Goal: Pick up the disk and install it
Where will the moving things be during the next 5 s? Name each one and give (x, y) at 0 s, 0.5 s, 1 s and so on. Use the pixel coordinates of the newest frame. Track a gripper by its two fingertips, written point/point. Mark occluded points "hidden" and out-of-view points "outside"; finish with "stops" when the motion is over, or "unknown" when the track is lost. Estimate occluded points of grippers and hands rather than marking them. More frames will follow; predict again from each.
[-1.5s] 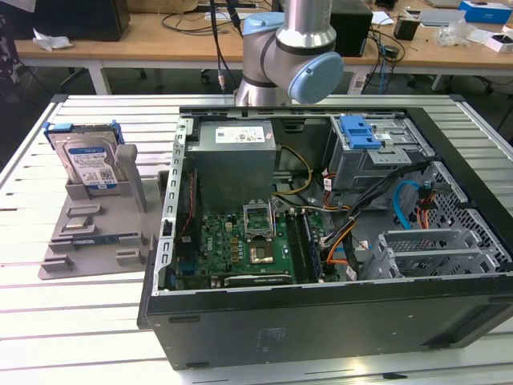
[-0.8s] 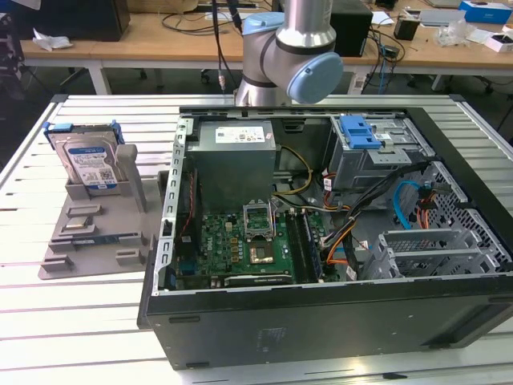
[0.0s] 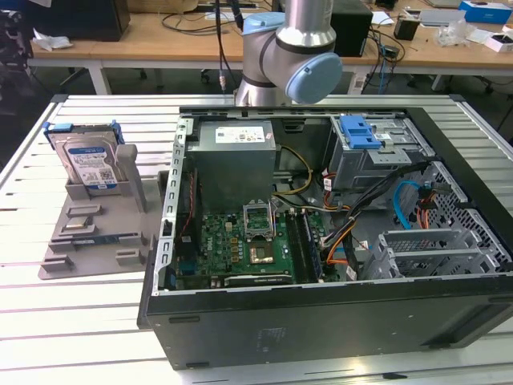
gripper: (28, 95)/(10, 112) (34, 93)/(16, 110) (38, 92)/(21, 109) (45, 96)/(28, 112) (56, 104)/(40, 121) (59, 110)/(45, 126) (64, 114)/(52, 130) (69, 120)/(58, 136) (74, 126)/(64, 142) (78, 132)/(69, 148) (80, 137)/(72, 153)

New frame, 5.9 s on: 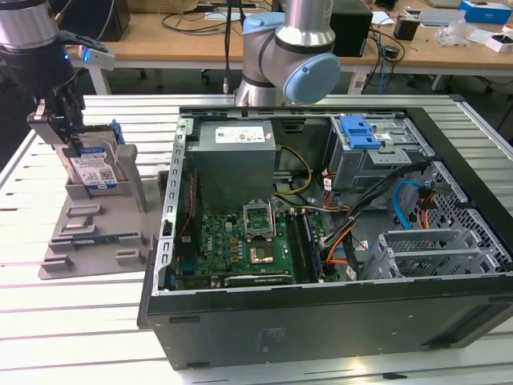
hard disk in blue caddy: (89, 158) (89, 158) (89, 158) (89, 158) (89, 158) (85, 148) (83, 140) (81, 136) (80, 132) (78, 127) (76, 121)
gripper: (81, 139)/(74, 155) (81, 143)/(76, 153) (80, 143)/(76, 153) (80, 143)/(76, 153) (80, 143)/(76, 153) (75, 129)/(70, 139) (72, 123)/(67, 132) (71, 119)/(65, 128) (69, 115)/(64, 124) (67, 109)/(61, 118) (64, 102)/(58, 111)

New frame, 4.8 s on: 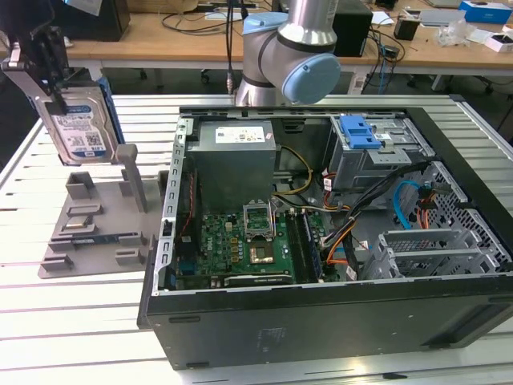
hard disk in blue caddy: (77, 124) (75, 116) (72, 109) (70, 103) (68, 96) (65, 89) (63, 82) (61, 75) (58, 67) (56, 60) (54, 54)
gripper: (65, 104)/(59, 114) (62, 97)/(56, 106) (58, 89)/(52, 99) (55, 82)/(49, 91) (53, 76)/(46, 85) (49, 68)/(42, 77) (46, 60)/(39, 69) (42, 51)/(34, 59) (39, 45)/(31, 53) (35, 36)/(27, 44) (32, 29)/(24, 37)

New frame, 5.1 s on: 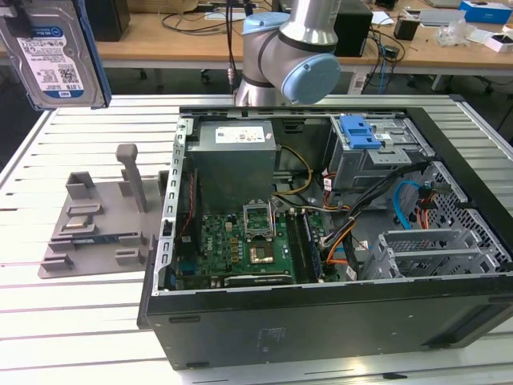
hard disk in blue caddy: (54, 53) (50, 44) (47, 37) (44, 30) (41, 22) (38, 16) (36, 10) (34, 6) (49, 6) (63, 6) (77, 6)
gripper: (32, 28)/(23, 35) (28, 18)/(19, 25) (25, 12)/(16, 19) (21, 4)/(12, 10) outside outside outside outside outside outside outside

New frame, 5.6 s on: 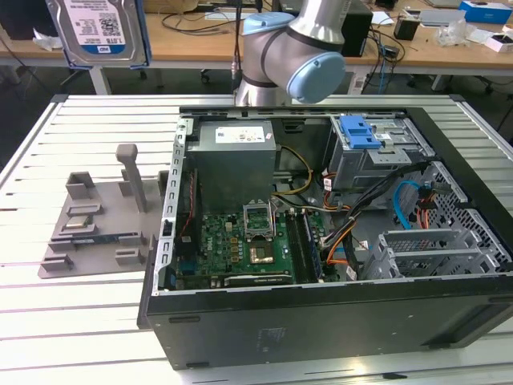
hard disk in blue caddy: (94, 6) (110, 6) (127, 6) (141, 6) (155, 6) (170, 6) (184, 6) (196, 6) (208, 6) (217, 8) (226, 10)

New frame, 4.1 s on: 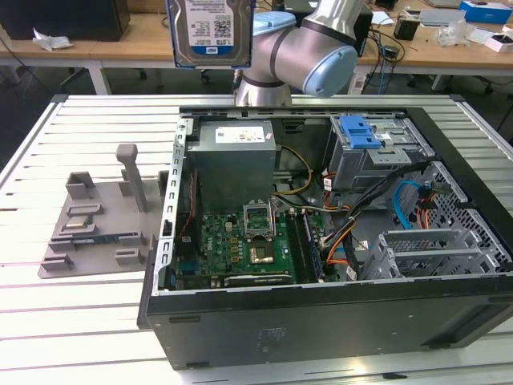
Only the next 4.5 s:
hard disk in blue caddy: (210, 6) (219, 8) (228, 11) (237, 13) (241, 16) (242, 19) (243, 22) (244, 25) (244, 28) (244, 30)
gripper: outside outside outside outside outside outside outside outside outside/(226, 2) outside/(227, 5)

